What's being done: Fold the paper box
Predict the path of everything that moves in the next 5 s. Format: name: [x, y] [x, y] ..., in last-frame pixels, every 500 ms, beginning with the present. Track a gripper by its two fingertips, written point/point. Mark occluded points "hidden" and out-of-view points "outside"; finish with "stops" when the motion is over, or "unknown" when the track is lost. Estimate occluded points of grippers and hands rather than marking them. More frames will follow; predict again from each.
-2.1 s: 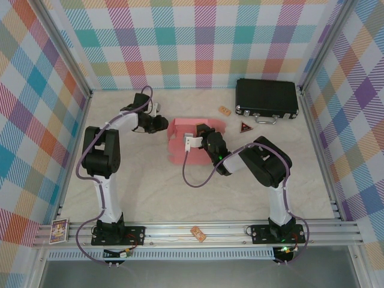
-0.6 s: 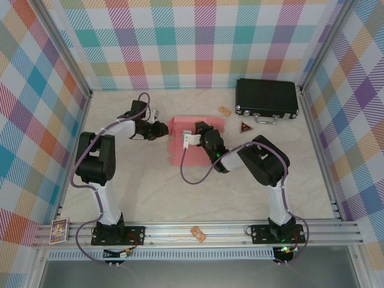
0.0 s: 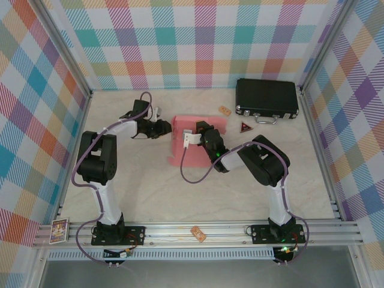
robot's left gripper: [167, 133]/[172, 131] [172, 133]/[176, 131] [170, 132]/[175, 130] [162, 121]/[167, 119] [173, 144]/[174, 143] [167, 149]/[167, 149] [161, 140]/[162, 140] [143, 125]/[144, 125] [159, 127]/[160, 126] [168, 131]/[169, 131] [170, 132]/[172, 131]

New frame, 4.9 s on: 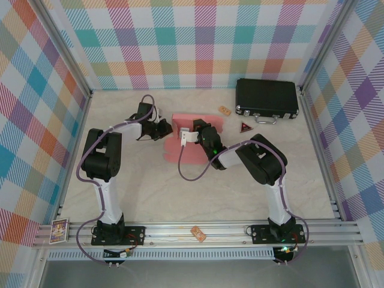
robot's left gripper: [171, 132]/[172, 131] [169, 132]/[173, 131] [169, 132]/[174, 130] [172, 130]/[177, 129] [173, 128]/[179, 128] [173, 127]/[178, 127] [173, 125]/[178, 126] [174, 125]/[175, 125] [175, 125]/[175, 125] [173, 126]/[173, 126] [172, 127]/[172, 127]
robot's right gripper: [195, 121]/[195, 120] [195, 120]/[195, 120] [195, 120]/[196, 120] [195, 120]/[195, 120] [195, 120]/[195, 120] [195, 121]/[195, 120] [195, 121]/[195, 120] [194, 121]/[194, 121] [193, 127]/[193, 122] [194, 130]/[198, 118] [222, 115]/[236, 105]

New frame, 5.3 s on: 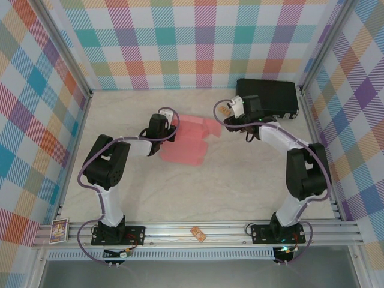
robot's left gripper: [171, 127]/[172, 127] [172, 127]/[172, 127] [172, 127]/[172, 127] [172, 127]/[172, 127] [171, 128]/[171, 128] [169, 130]/[170, 130] [169, 133]/[169, 133] stops
robot's right gripper: [227, 122]/[238, 116] [223, 124]/[230, 121] [213, 131]/[219, 127] [206, 137]/[210, 133] [198, 134]/[204, 130] [196, 135]/[203, 132] [197, 132]/[203, 129] [196, 130]/[200, 128] [198, 126]/[200, 126] stops

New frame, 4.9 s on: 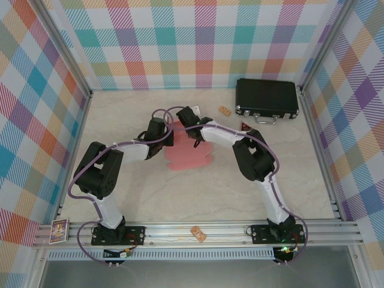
robot's right gripper: [199, 125]/[200, 125] [199, 126]/[201, 126] [201, 133]/[206, 132] [200, 134]/[207, 132] [203, 133]/[205, 132] [202, 131]/[204, 130] [202, 131]/[204, 131] [203, 135]/[207, 135] [201, 137]/[209, 136] [203, 138]/[207, 137] [203, 135]/[205, 135]

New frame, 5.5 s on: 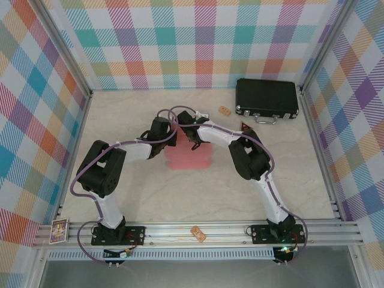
robot's left gripper: [172, 134]/[172, 134] [172, 134]/[172, 134] [173, 134]/[173, 134] [173, 134]/[173, 134] [173, 134]/[173, 134] [171, 137]/[171, 137] [169, 139]/[169, 139] [169, 139]/[170, 139] [170, 140]/[170, 140] stops
robot's right gripper: [204, 135]/[205, 135] [204, 135]/[205, 135] [202, 139]/[212, 139] [199, 145]/[212, 143] [202, 146]/[213, 144] [202, 146]/[214, 143] [208, 140]/[217, 138] [201, 139]/[208, 137] [198, 134]/[202, 132] [200, 130]/[202, 130] [198, 128]/[199, 128]

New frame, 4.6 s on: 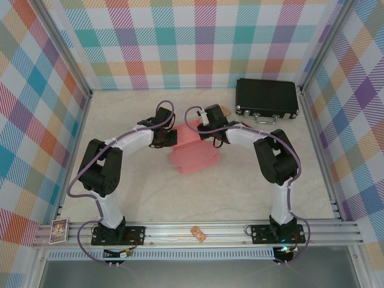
robot's right gripper: [200, 130]/[201, 129] [198, 128]/[199, 128] [198, 128]/[199, 127] [197, 127]/[198, 127] [197, 127]/[198, 126] [198, 129]/[201, 128] [195, 138]/[205, 134] [198, 136]/[212, 132] [211, 141]/[226, 141] [213, 159]/[224, 164] [205, 157]/[209, 160]

